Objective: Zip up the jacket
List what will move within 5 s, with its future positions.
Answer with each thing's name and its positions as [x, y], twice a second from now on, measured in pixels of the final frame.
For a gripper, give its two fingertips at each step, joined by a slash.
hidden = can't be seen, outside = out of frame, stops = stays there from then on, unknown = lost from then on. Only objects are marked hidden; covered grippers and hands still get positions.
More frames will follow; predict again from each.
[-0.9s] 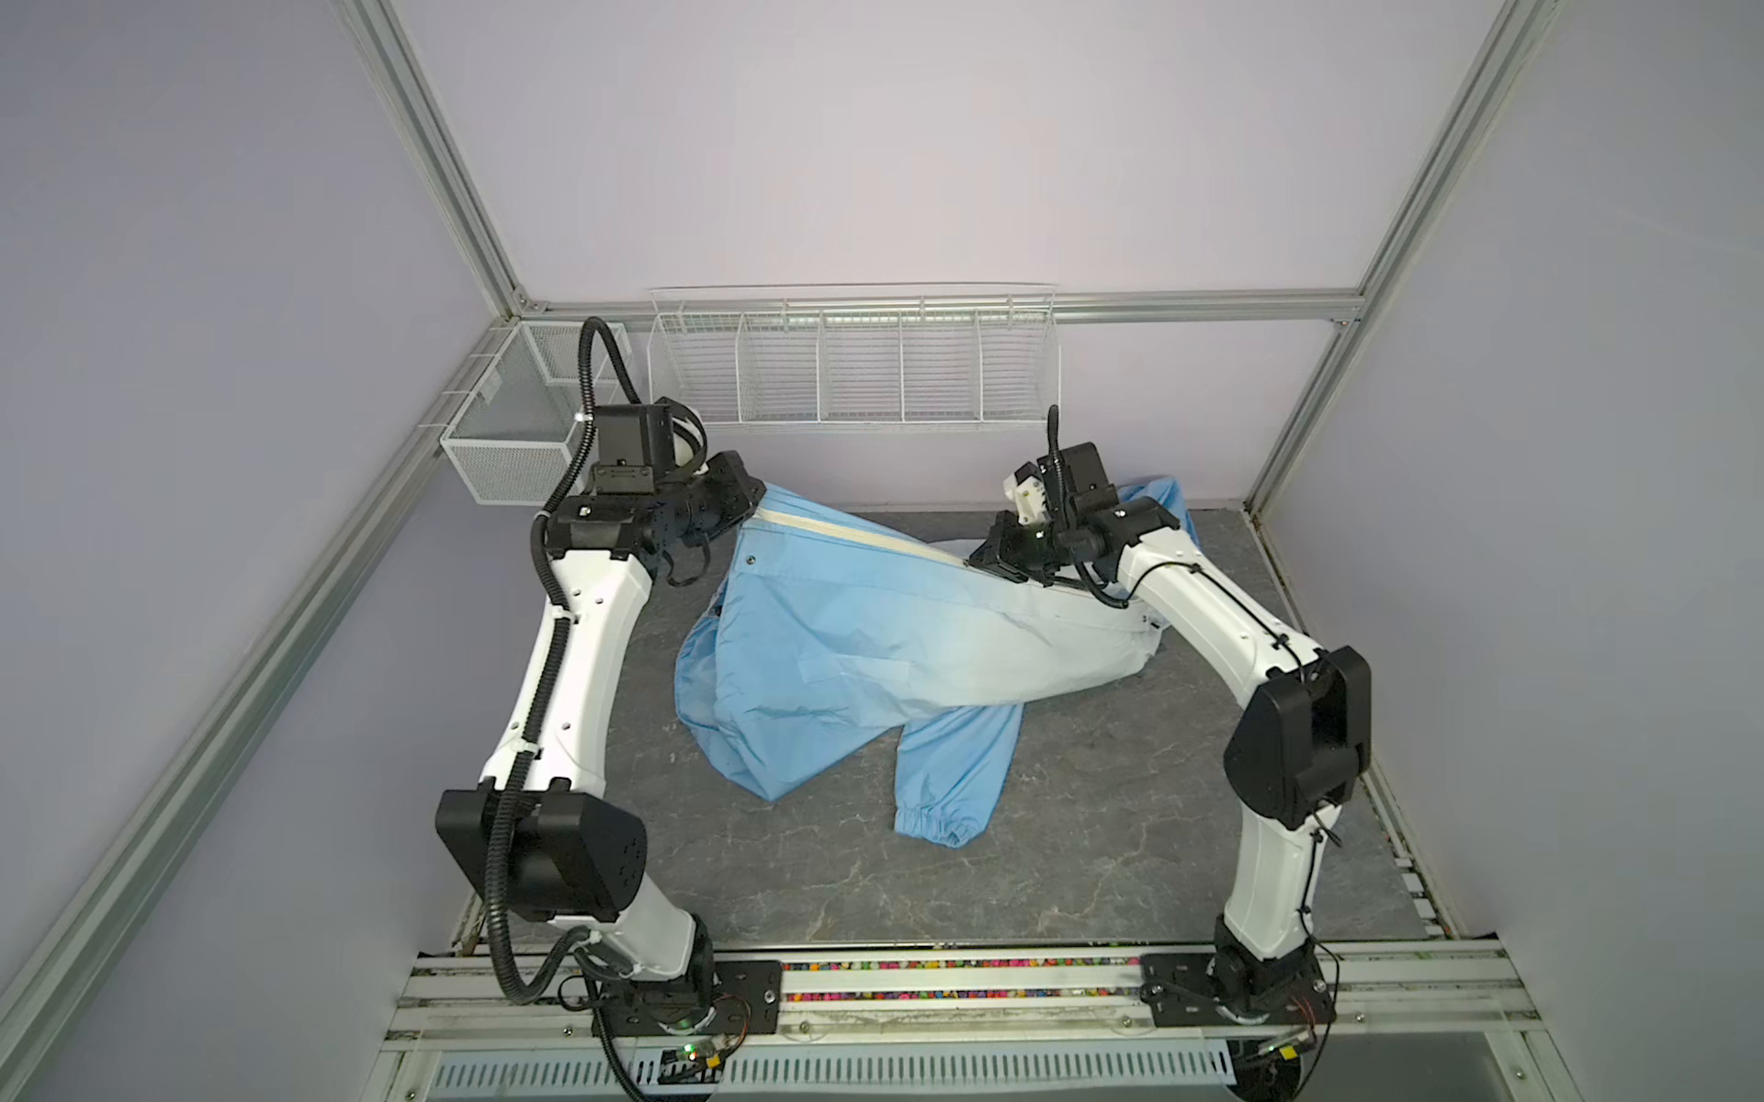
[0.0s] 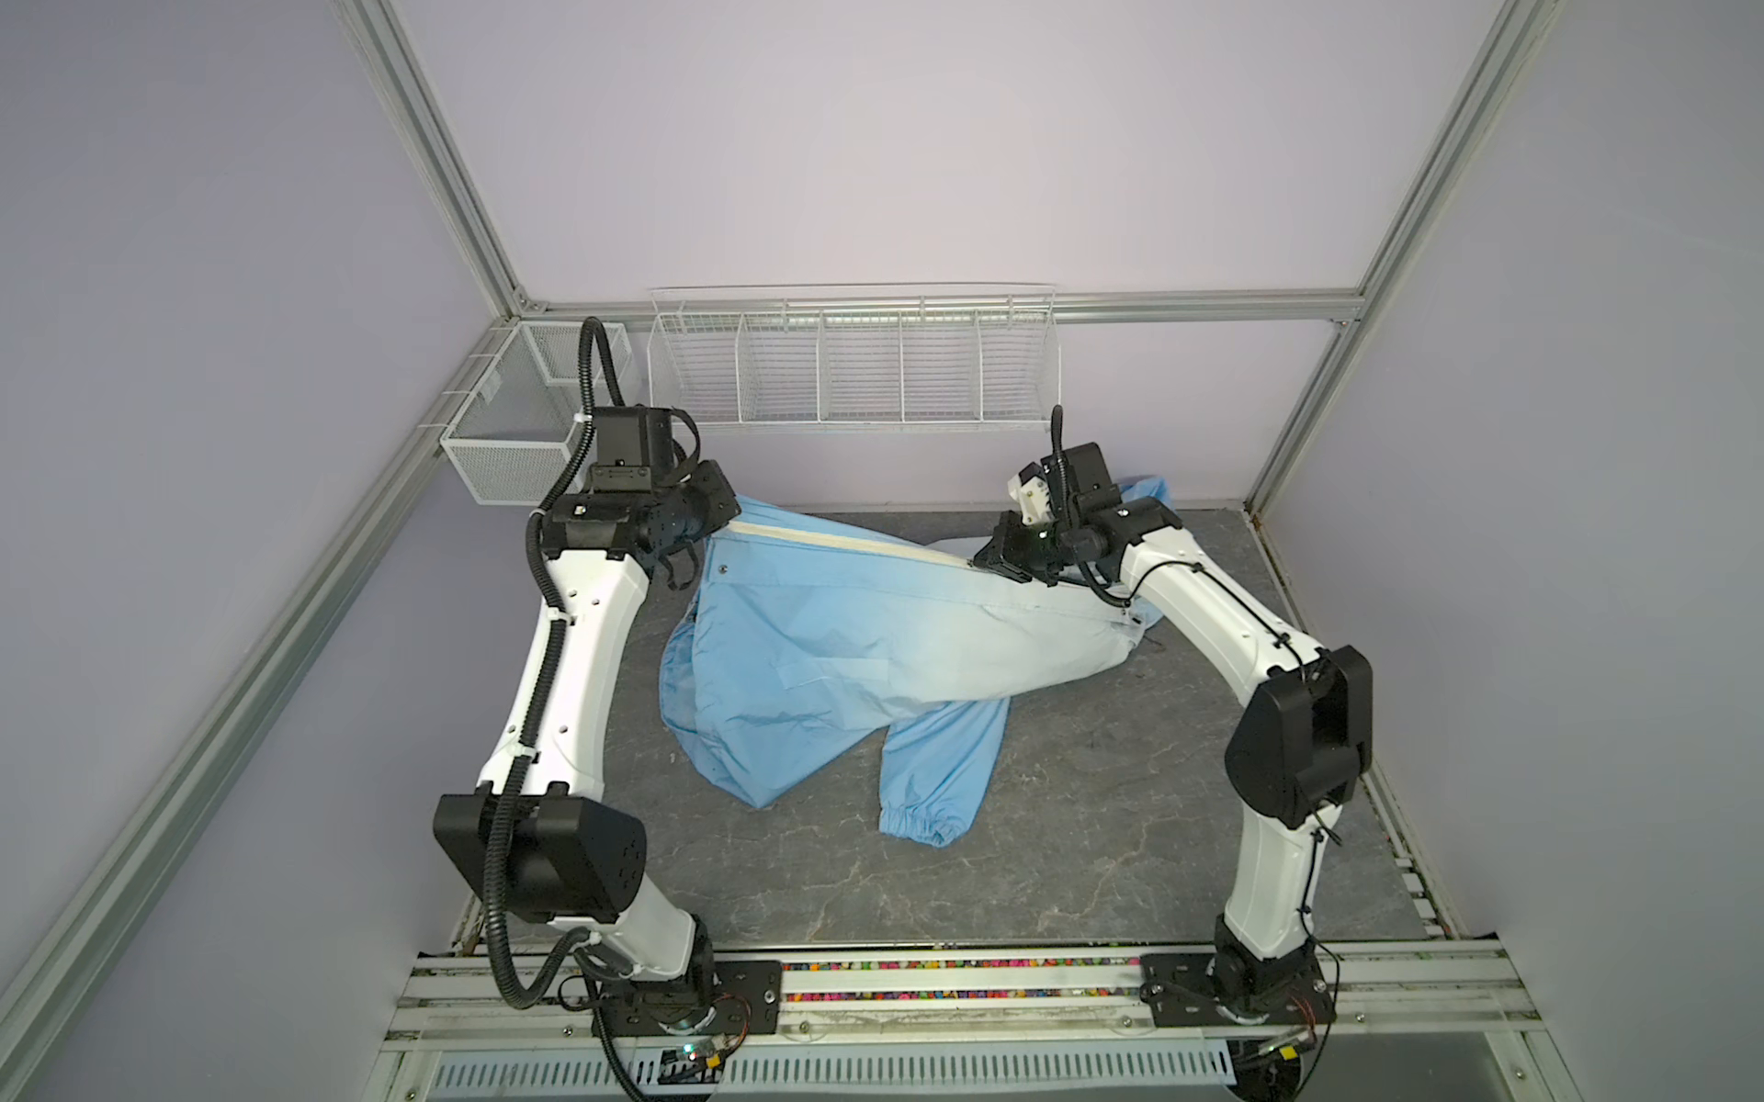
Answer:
blue and white jacket: [879, 645] [863, 642] [852, 645] [845, 647] [835, 650] [832, 650] [834, 649] [837, 648] stops
robot's left gripper: [720, 500]/[721, 499] [699, 495]/[701, 494] [681, 496]/[683, 496] [666, 506]/[668, 505] [650, 506]/[652, 505] stops
robot's right gripper: [977, 560]/[979, 561] [982, 559]/[983, 560] [985, 560]/[987, 560] [984, 561]/[986, 562] [987, 564]/[989, 565] [1004, 570]/[1006, 571] [1025, 569]/[1027, 570] [1036, 572]/[1038, 573] [1048, 575]/[1049, 576] [1064, 577]/[1066, 578] [1088, 573]/[1090, 574]

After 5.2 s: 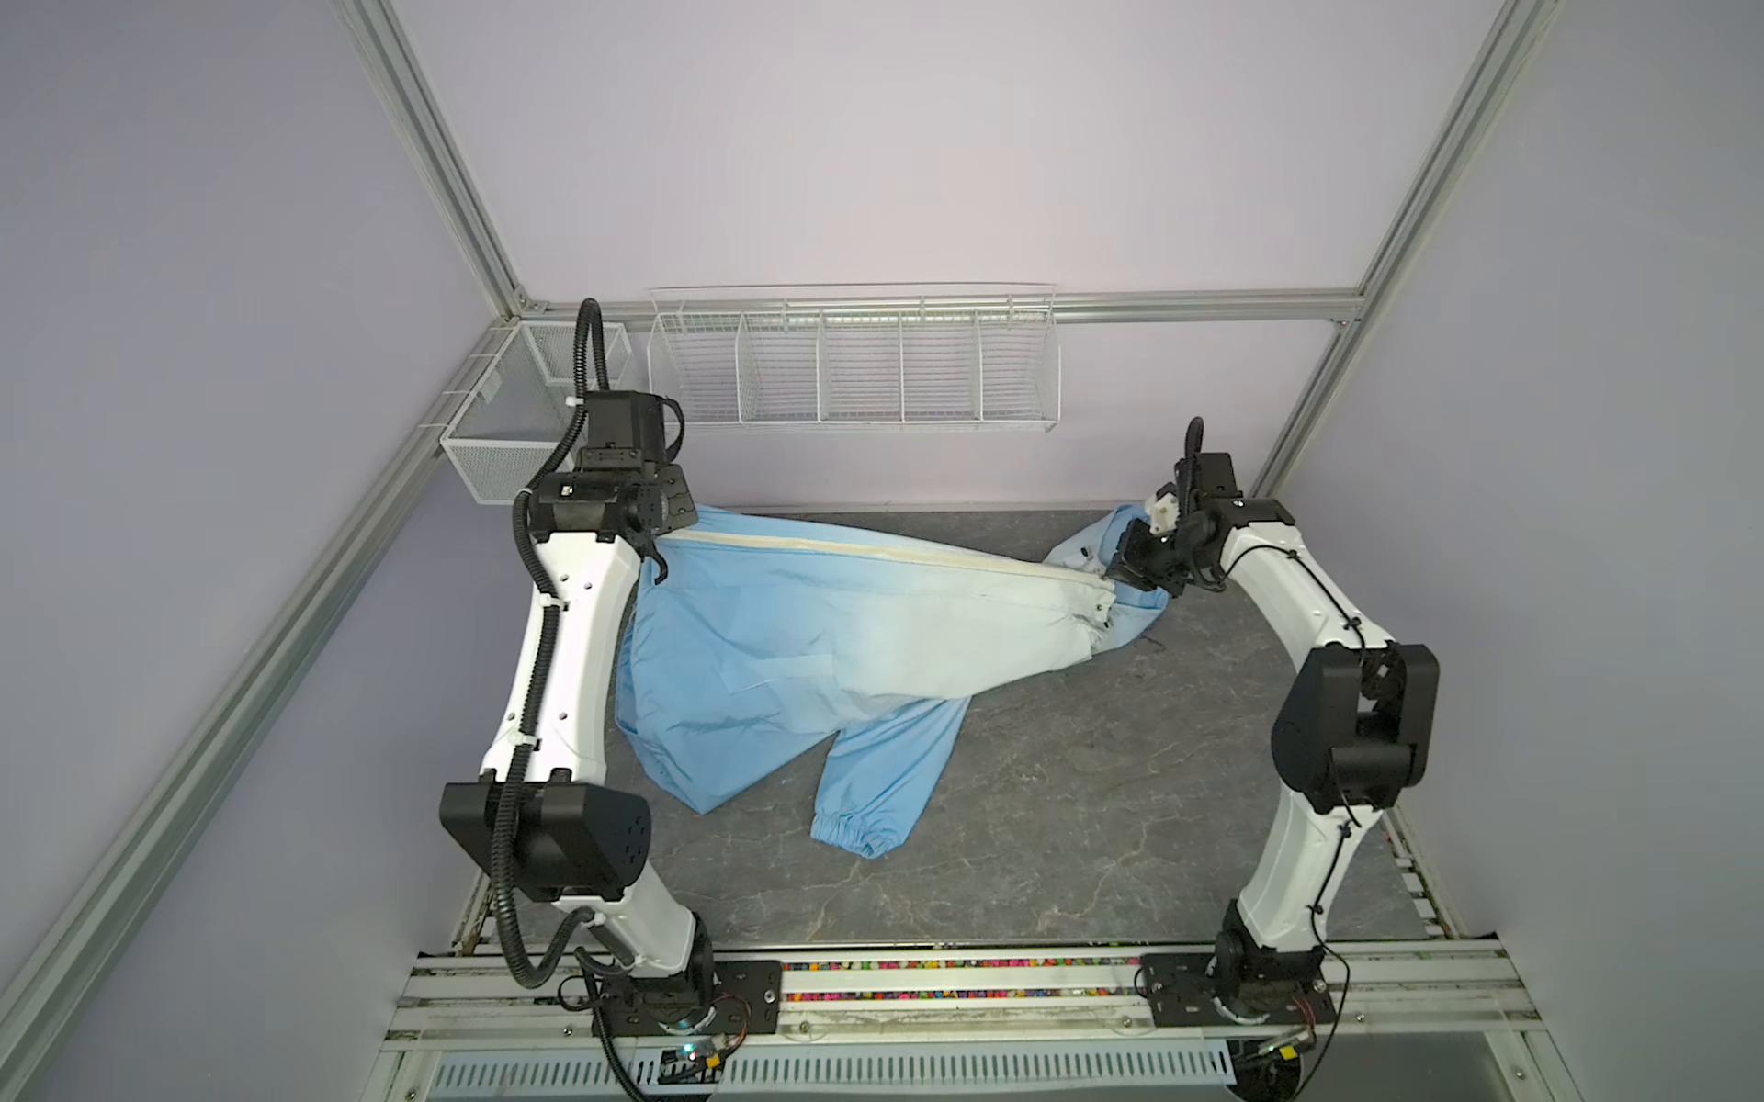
blue and white jacket: [852, 645] [854, 642] [890, 585] [914, 573] [927, 588] [940, 603] stops
robot's left gripper: [647, 506]/[648, 506] [647, 503]/[649, 503] [724, 421]/[726, 420] [727, 313]/[727, 312] [757, 582]/[757, 581] [729, 642]/[732, 640] [653, 635]/[714, 594] [621, 554]/[687, 520] [612, 600]/[684, 573] [624, 659]/[694, 634] [650, 684]/[715, 664]
robot's right gripper: [1109, 572]/[1111, 573] [1121, 572]/[1123, 573] [1152, 502]/[1153, 504] [1220, 359]/[1221, 361] [1170, 586]/[1171, 588] [1176, 636]/[1184, 643] [1189, 602]/[1236, 635] [1223, 531]/[1281, 562] [1205, 570]/[1267, 587] [1188, 640]/[1249, 652] [1154, 656]/[1212, 659]

